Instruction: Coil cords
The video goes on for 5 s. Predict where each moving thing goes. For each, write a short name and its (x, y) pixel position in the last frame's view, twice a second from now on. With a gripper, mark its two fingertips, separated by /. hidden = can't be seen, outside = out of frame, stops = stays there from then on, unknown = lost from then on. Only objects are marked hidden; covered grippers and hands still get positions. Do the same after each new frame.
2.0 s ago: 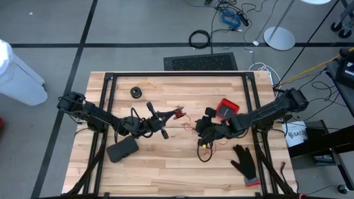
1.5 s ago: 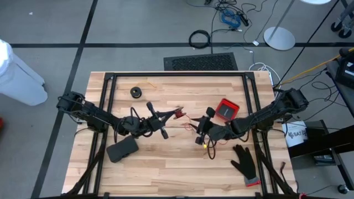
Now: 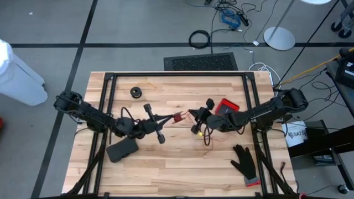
red wire spool: (178, 117) (178, 107) (178, 105) (179, 104) (180, 106) stops
thin red wire: (204, 133) (194, 129) (189, 127) (189, 127) (189, 127) (190, 127) (192, 129) (195, 131) stops
robot's left gripper: (173, 116)/(173, 116) (175, 104)/(175, 104) (175, 101)/(175, 101) (175, 103)/(175, 103) (176, 104)/(176, 104) stops
robot's right gripper: (189, 110)/(189, 110) (178, 105)/(178, 105) (172, 108)/(173, 107) (181, 123)/(182, 118) (183, 124)/(185, 120) (188, 123)/(189, 120) (193, 124)/(193, 124) (202, 140)/(202, 140) (199, 129)/(202, 125) (198, 127)/(200, 124) (201, 131)/(201, 131)

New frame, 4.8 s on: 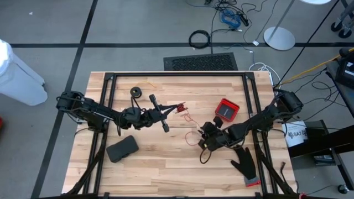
thin red wire: (196, 132) (198, 135) (206, 140) (214, 144) (215, 149) (215, 154) (213, 155) (214, 156) (213, 157) (209, 158) (205, 155)
robot's right gripper: (199, 130)/(200, 128) (204, 144)/(204, 144) (231, 187)/(231, 187) (257, 195)/(257, 195) (228, 176)/(230, 170) (204, 136)/(206, 131) (197, 130)/(199, 125) (197, 130)/(199, 126) (208, 160)/(208, 160) (221, 186)/(221, 186) (217, 190)/(218, 186)

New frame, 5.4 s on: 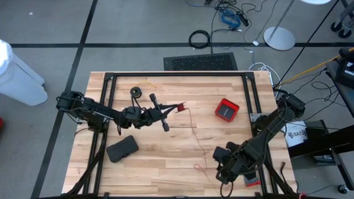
thin red wire: (202, 158) (201, 158) (201, 157) (201, 157) (201, 157) (201, 157) (205, 155) (215, 150) (222, 144) (215, 149) (209, 162)
robot's right gripper: (218, 169)/(220, 163) (209, 173)/(211, 168) (206, 186)/(207, 182) (205, 185)/(206, 182) (206, 185)/(207, 182) (204, 185)/(205, 182) outside outside (239, 176)/(239, 176) (227, 156)/(228, 155) (214, 152)/(218, 145)

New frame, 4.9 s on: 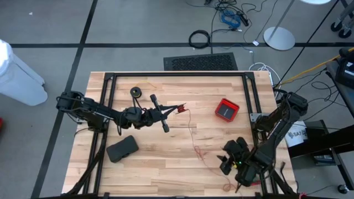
thin red wire: (209, 163) (209, 161) (209, 160) (209, 159) (209, 159) (210, 155) (205, 154) (205, 158) (209, 153) stops
robot's right gripper: (219, 156)/(223, 150) (200, 140)/(204, 134) (193, 137)/(196, 132) (194, 136)/(195, 134) (194, 133)/(194, 133) (186, 120)/(186, 120) (179, 122)/(179, 122) (184, 117)/(184, 117) (198, 110)/(198, 110) (193, 106)/(193, 106) (184, 112)/(185, 111)

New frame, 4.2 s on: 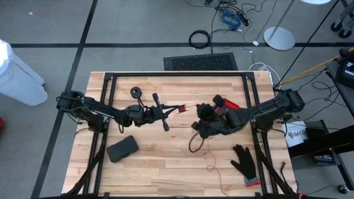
thin red wire: (210, 151) (209, 152) (208, 153) (207, 154) (207, 154) (207, 154) (205, 153) (200, 150) (199, 146) (202, 141) (201, 140)
robot's right gripper: (198, 105)/(198, 105) (186, 108)/(186, 108) (186, 118)/(186, 116) (191, 124)/(191, 123) (192, 127)/(192, 126) (193, 128)/(193, 127) (187, 121)/(187, 120) (180, 117)/(180, 117) (188, 113)/(188, 113) (195, 106)/(195, 106) (200, 100)/(200, 100)

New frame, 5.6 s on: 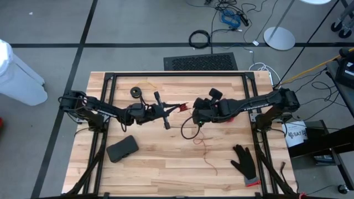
red wire spool: (183, 107) (183, 107) (183, 107) (183, 107) (183, 107) (183, 107) (183, 106) (182, 103) (180, 98) stops
thin red wire: (201, 139) (201, 140) (201, 140) (201, 140) (201, 140) (201, 140) (201, 139) (202, 138) (205, 136) (207, 135) (202, 137)
robot's left gripper: (180, 105)/(180, 105) (180, 104)/(180, 104) (180, 104)/(180, 104) (180, 104)/(180, 104) (180, 104)/(180, 104) (180, 104)/(180, 104) (180, 104)/(180, 104) (178, 100)/(178, 100) (175, 95)/(175, 95) stops
robot's right gripper: (201, 102)/(201, 102) (200, 109)/(201, 107) (194, 122)/(195, 119) (194, 123)/(195, 121) (194, 125)/(195, 123) (195, 124)/(196, 123) (195, 123)/(196, 122) (203, 125)/(203, 125) (212, 133)/(212, 133) (226, 143)/(226, 143) (229, 149)/(229, 148)

